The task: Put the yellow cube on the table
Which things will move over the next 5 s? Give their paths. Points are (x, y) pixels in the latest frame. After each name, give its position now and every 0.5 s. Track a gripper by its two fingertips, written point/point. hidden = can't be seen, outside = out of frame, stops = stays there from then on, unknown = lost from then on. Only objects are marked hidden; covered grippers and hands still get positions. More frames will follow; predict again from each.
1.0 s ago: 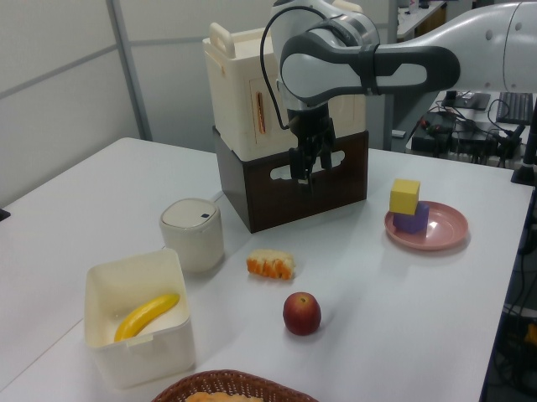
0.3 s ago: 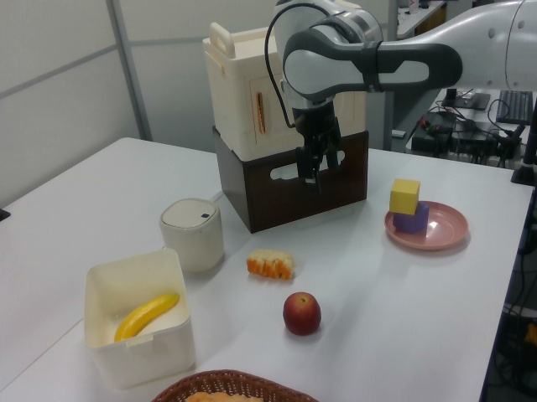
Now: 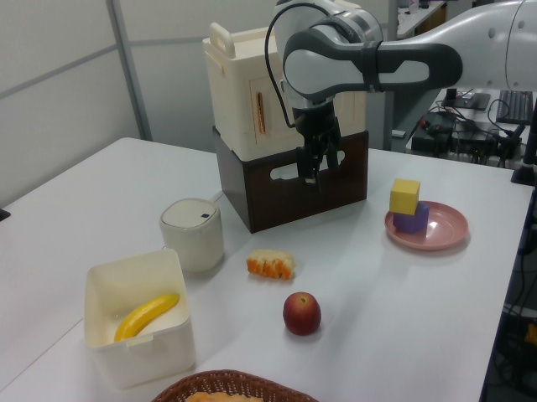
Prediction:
yellow cube: (404, 197) (404, 197) (404, 197) (404, 197) (404, 197) (404, 197) (404, 197) (404, 197) (404, 197) (401, 189) (366, 191)
gripper: (333, 169)/(316, 191) (333, 169)/(316, 191) (333, 169)/(316, 191) (333, 169)/(316, 191) (333, 169)/(316, 191) (352, 157)/(335, 177) (392, 153)/(380, 170) (419, 159)/(409, 176) (415, 184)/(407, 200) (408, 179)/(403, 190) (374, 180)/(370, 191)

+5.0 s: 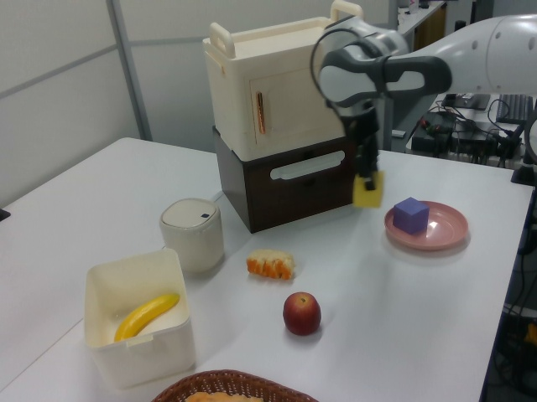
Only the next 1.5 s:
yellow cube: (368, 189) (320, 221) (310, 282) (310, 282)
gripper: (376, 179)/(373, 189) (327, 210)/(321, 223) (316, 202)/(304, 223) (326, 177)/(312, 198)

